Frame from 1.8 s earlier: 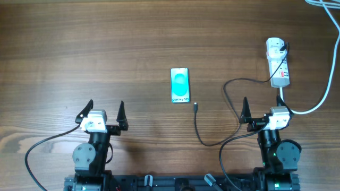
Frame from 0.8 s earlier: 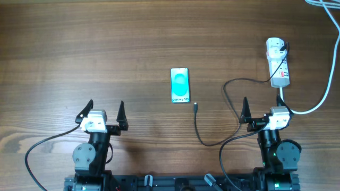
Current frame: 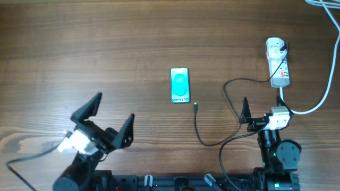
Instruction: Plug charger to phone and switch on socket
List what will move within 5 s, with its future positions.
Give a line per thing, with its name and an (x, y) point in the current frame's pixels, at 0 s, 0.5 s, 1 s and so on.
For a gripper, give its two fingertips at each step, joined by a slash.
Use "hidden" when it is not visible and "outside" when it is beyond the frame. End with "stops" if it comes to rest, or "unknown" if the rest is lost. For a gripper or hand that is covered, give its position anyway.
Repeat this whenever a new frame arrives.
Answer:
robot's left gripper: (100, 92)/(131, 111) (106, 53)/(134, 59) (133, 66)/(159, 66) (141, 63)/(171, 62) (156, 63)/(183, 61) (160, 77)/(185, 73) (166, 74)/(191, 70) (166, 83)/(190, 82) stops

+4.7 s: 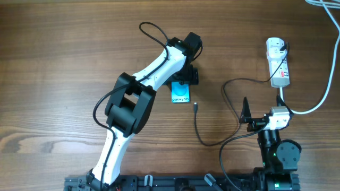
blue-screen Galaxy phone: (180, 85) (180, 85) (180, 85) (179, 85) (179, 85) (181, 84) (190, 81) (200, 70) (195, 59) (188, 50) (178, 45)
robot's left gripper: (168, 84)/(191, 84) (168, 83)/(191, 83) (168, 82)/(191, 82) (168, 83)/(191, 83) (169, 85)/(190, 85) (171, 85)/(188, 85) (179, 83)/(197, 81) (196, 75)/(209, 64) (193, 63)/(198, 46) (185, 56)/(188, 37) (176, 52)/(178, 32)

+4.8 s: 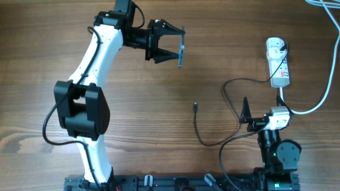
blue-screen Galaxy phone: (182, 47) (171, 41) (169, 40) stops
robot's left gripper: (181, 54)/(184, 35) (170, 49)/(171, 29) (168, 48)/(169, 28) stops
robot's right gripper: (246, 98)/(276, 96) (246, 98)/(276, 96) (246, 98)/(276, 96) (246, 98)/(276, 96) (246, 98)/(276, 96) (246, 98)/(276, 96) (246, 98)/(276, 96) (246, 98)/(276, 96) (246, 98)/(276, 96) (246, 98)/(276, 96) (241, 99)/(268, 96)

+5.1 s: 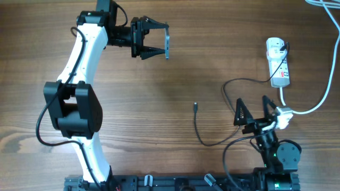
robot's right gripper: (239, 99)/(262, 97) (242, 105)/(249, 95) (232, 71)/(247, 72) (198, 84)/(215, 84) (156, 63)/(189, 55) (151, 52)/(185, 45) (157, 44)/(183, 42) (162, 41)/(175, 41) (166, 41)/(170, 41) (168, 42)/(169, 42) (172, 40)/(173, 40)

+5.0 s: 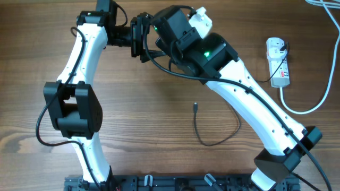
blue-screen Galaxy phone: hidden hidden hidden (169, 39) (170, 38) (171, 37) (171, 37) (170, 39) (167, 44) (164, 52) (160, 58)
robot's left gripper: (166, 51)/(167, 25) (167, 47)/(167, 30) (167, 43)/(167, 34) (166, 38)/(166, 38) (166, 37)/(166, 36) (166, 37)/(166, 37) (166, 37)/(166, 37) (166, 38)/(166, 38) (162, 43)/(162, 43) (162, 55)/(162, 55) (156, 59)/(157, 58)
robot's right gripper: (172, 40)/(173, 40) (172, 40)/(173, 41) (172, 40)/(173, 41) (171, 33)/(176, 48) (192, 24)/(214, 50) (236, 49)/(266, 68) (218, 68)/(248, 79) (213, 77)/(242, 83) (205, 92)/(231, 95) (196, 85)/(222, 87) (194, 96)/(218, 99)

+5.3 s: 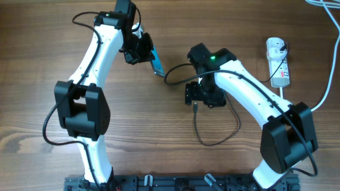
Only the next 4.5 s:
robot's right gripper: (190, 104)/(213, 106) (198, 107)/(227, 109) (191, 112)/(216, 114) (190, 115)/(214, 118) (185, 105)/(209, 108) (183, 102)/(207, 105) (184, 104)/(207, 107) (189, 111)/(204, 113) (190, 113)/(202, 113) (193, 112)/(200, 113)

